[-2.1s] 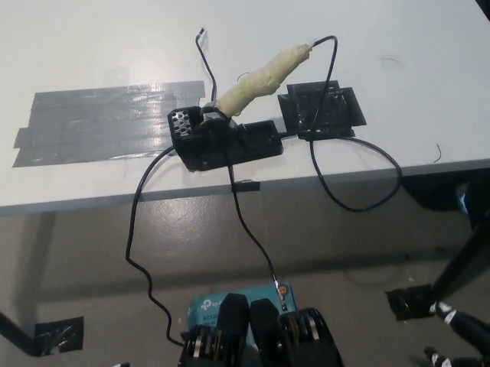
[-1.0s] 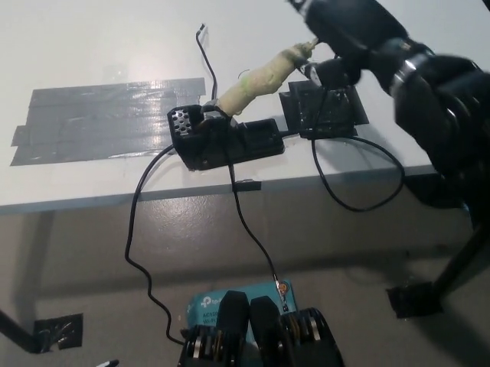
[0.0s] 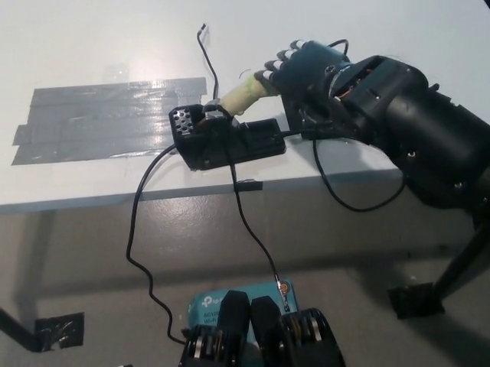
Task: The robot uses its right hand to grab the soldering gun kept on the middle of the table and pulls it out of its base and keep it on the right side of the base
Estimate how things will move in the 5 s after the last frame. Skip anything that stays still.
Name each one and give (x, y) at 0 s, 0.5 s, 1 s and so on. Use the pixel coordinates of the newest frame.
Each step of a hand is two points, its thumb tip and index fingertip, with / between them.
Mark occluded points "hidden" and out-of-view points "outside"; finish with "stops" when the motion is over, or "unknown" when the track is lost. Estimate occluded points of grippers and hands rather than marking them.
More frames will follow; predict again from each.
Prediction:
soldering iron with pale yellow wrapped handle: (265, 84) (268, 85) (271, 88) (273, 87) (279, 84) (297, 59) (299, 27) hidden (355, 106) (356, 118) (356, 123)
right robot hand: (293, 99)/(256, 76) (300, 98)/(272, 60) (304, 99)/(278, 57) (306, 99)/(280, 55) (313, 94)/(296, 69) (338, 70)/(322, 44) (359, 39)/(351, 11) (380, 53)/(377, 25) (377, 118)/(377, 88) (377, 151)/(370, 112) (378, 165)/(367, 109)
left robot hand: (125, 365)/(132, 365) (128, 365)/(136, 365) (132, 365)/(140, 365) (138, 365)/(145, 365) (139, 365)/(147, 365) (139, 365)/(146, 365) outside outside outside outside (135, 365)/(142, 365)

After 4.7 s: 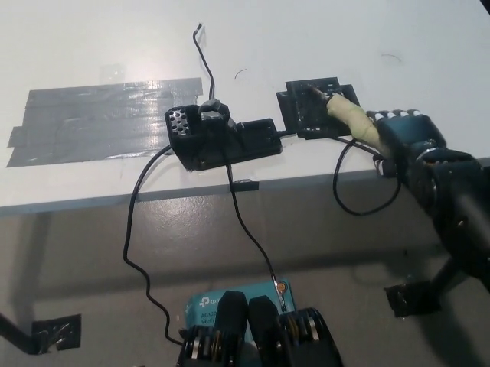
right robot hand: (378, 160)/(368, 115) (377, 168)/(366, 106) (383, 118)/(372, 56) (458, 216)/(467, 184) outside outside (488, 302)/(481, 278) (482, 303)/(471, 279) (478, 305)/(469, 280) (477, 307)/(467, 281) (476, 309)/(467, 282)
left robot hand: outside (135, 365)/(142, 365) (135, 365)/(143, 365) (139, 365)/(146, 362) (139, 365)/(146, 361) (139, 365)/(145, 357) (138, 365)/(145, 356) stops

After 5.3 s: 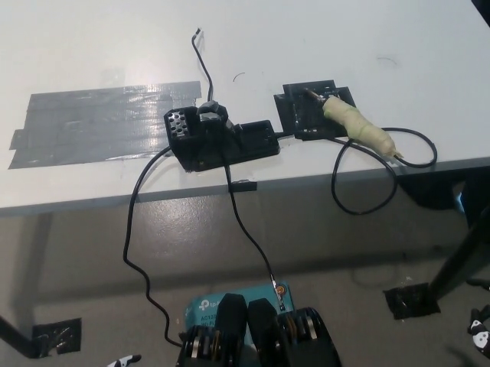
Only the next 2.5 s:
right robot hand: (475, 310)/(466, 282) (472, 313)/(462, 287) (469, 313)/(456, 293) stops

